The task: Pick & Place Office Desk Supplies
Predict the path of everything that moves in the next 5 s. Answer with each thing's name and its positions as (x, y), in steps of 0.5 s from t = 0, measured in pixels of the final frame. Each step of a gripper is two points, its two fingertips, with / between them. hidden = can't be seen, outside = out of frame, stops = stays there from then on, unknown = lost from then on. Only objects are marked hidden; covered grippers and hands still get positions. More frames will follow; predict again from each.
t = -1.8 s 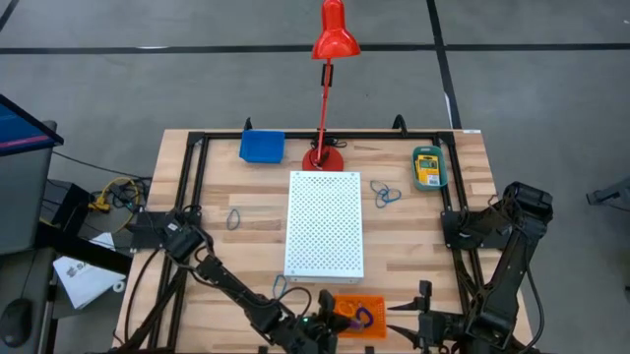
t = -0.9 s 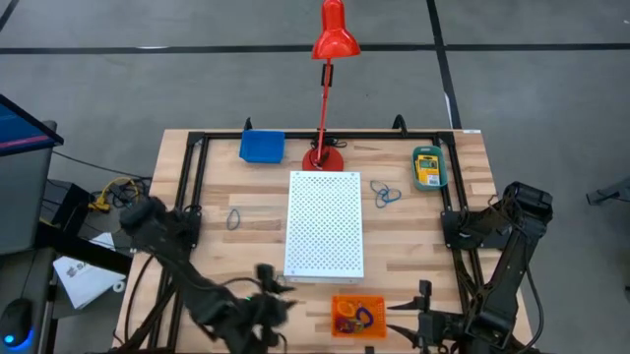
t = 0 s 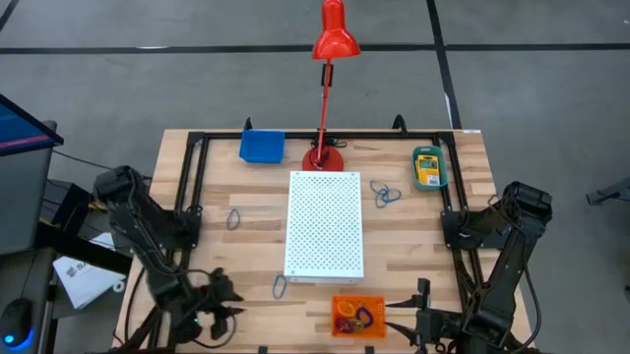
blue carabiner: (280, 286) (280, 286) (280, 286) (280, 285) (273, 284) (269, 278) (269, 237) (258, 174) (256, 118) hidden hidden
robot's left gripper: (245, 300)/(245, 309) (272, 299)/(273, 309) (278, 295)/(279, 305) (281, 292)/(282, 298) (277, 293)/(277, 293) (269, 280)/(269, 280) (261, 244)/(261, 244) (243, 170)/(243, 170) (255, 119)/(255, 119) (263, 127)/(263, 127) (266, 138)/(266, 138)

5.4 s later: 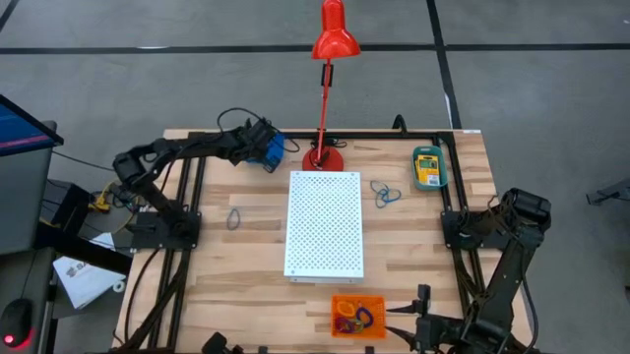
robot's left gripper: (261, 150)/(261, 150) (257, 142)/(260, 144) (250, 159)/(257, 165) (241, 205)/(246, 210) (235, 218)/(240, 223) (233, 220)/(238, 225) (233, 222)/(237, 226) (236, 225)/(236, 225) (237, 225)/(237, 225) (241, 216)/(241, 216) (250, 180)/(250, 180)

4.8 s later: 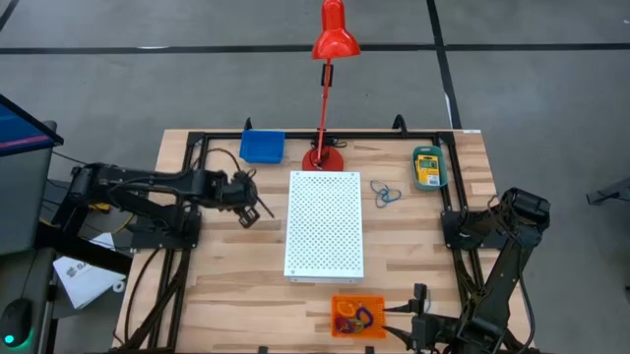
robot's left gripper: (247, 198)/(247, 198) (249, 154)/(249, 154) (258, 132)/(258, 132) (264, 138)/(264, 138) (265, 141)/(265, 141) (266, 141)/(269, 143) (265, 139)/(271, 144) (270, 159)/(275, 165) (280, 219)/(281, 227) (292, 242)/(290, 252) (290, 250)/(287, 261)
robot's right gripper: (382, 326)/(383, 311) (382, 327)/(383, 312) (382, 327)/(383, 311) (382, 326)/(383, 311) (383, 326)/(383, 311) (383, 326)/(384, 311) (384, 322)/(385, 307) (395, 287)/(400, 275) (405, 262)/(412, 253) (399, 230)/(408, 225) (384, 194)/(393, 190)

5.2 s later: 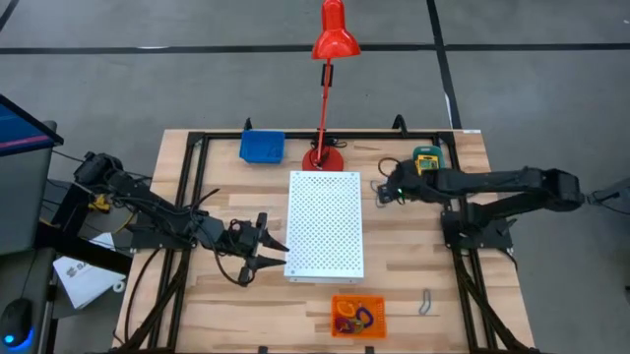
blue carabiner: (379, 188) hidden hidden hidden (385, 190) (367, 235) (339, 273) (322, 288) (323, 288) (324, 287) (325, 297)
robot's left gripper: (290, 250)/(287, 261) (289, 252)/(286, 263) (289, 254)/(286, 265) (289, 253)/(286, 265) (289, 253)/(286, 265) (304, 267)/(300, 284) (323, 275)/(321, 295) (317, 283)/(316, 302) (317, 280)/(317, 301) (318, 277)/(318, 297) (318, 282)/(317, 303)
robot's right gripper: (388, 185)/(397, 183) (381, 187)/(390, 185) (379, 184)/(384, 182) (382, 181)/(382, 181) (387, 189)/(387, 189) (369, 229)/(369, 229) (338, 265)/(338, 265) (323, 283)/(323, 283) (324, 284)/(324, 284) (324, 288)/(324, 288) (325, 291)/(325, 291)

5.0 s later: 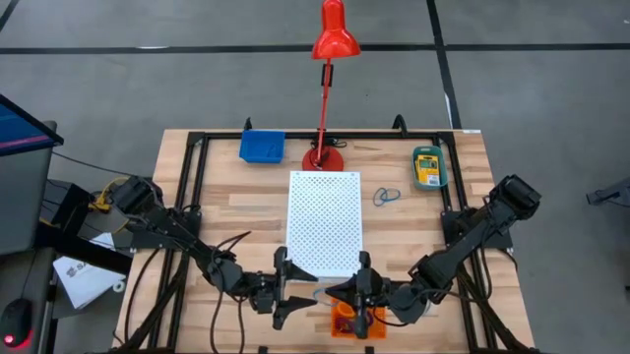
blue carabiner: (325, 297) (323, 296) (321, 293) (319, 290) (306, 251) (290, 197) (273, 142) (249, 144) (250, 148) stops
robot's left gripper: (318, 282)/(317, 303) (319, 281)/(318, 302) (321, 283)/(319, 301) (322, 290)/(321, 291) (310, 253)/(310, 253) (265, 176)/(265, 176) (277, 139)/(277, 139) (271, 125)/(271, 125) (271, 134)/(271, 134) (269, 138)/(272, 141) (266, 137)/(275, 144)
robot's right gripper: (325, 291)/(325, 291) (323, 289)/(323, 289) (322, 286)/(322, 286) (322, 286)/(322, 286) (329, 302)/(329, 295) (343, 296)/(344, 287) (342, 294)/(344, 285) (340, 284)/(342, 275) (343, 272)/(345, 264) (343, 272)/(346, 264) (354, 261)/(358, 253)

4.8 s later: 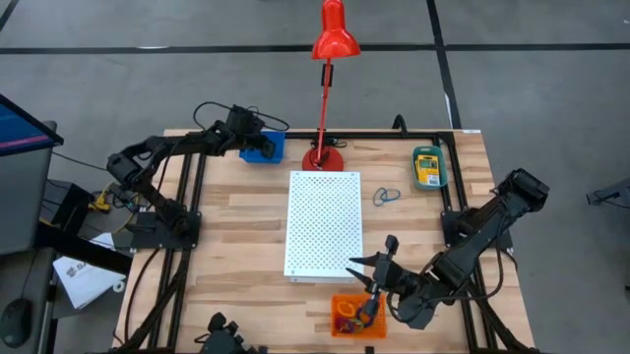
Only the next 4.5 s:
blue carabiner: hidden hidden (425, 302) hidden hidden hidden (392, 298) (361, 303) (333, 306) (319, 300)
robot's left gripper: (266, 137)/(275, 143) (271, 141)/(275, 150) (258, 236)/(247, 247) (249, 282)/(238, 296) (251, 285)/(240, 299) (251, 284)/(240, 298) (271, 279)/(263, 293) (309, 287)/(302, 302) (322, 290)/(314, 310) (322, 290)/(314, 308)
robot's right gripper: (346, 268)/(349, 260) (378, 245)/(382, 239) (402, 266)/(407, 262) (425, 283)/(432, 280) (423, 292)/(429, 290) (427, 292)/(427, 291) (386, 283)/(387, 283) (345, 285)/(345, 285) (323, 297)/(323, 297) (307, 291)/(307, 291)

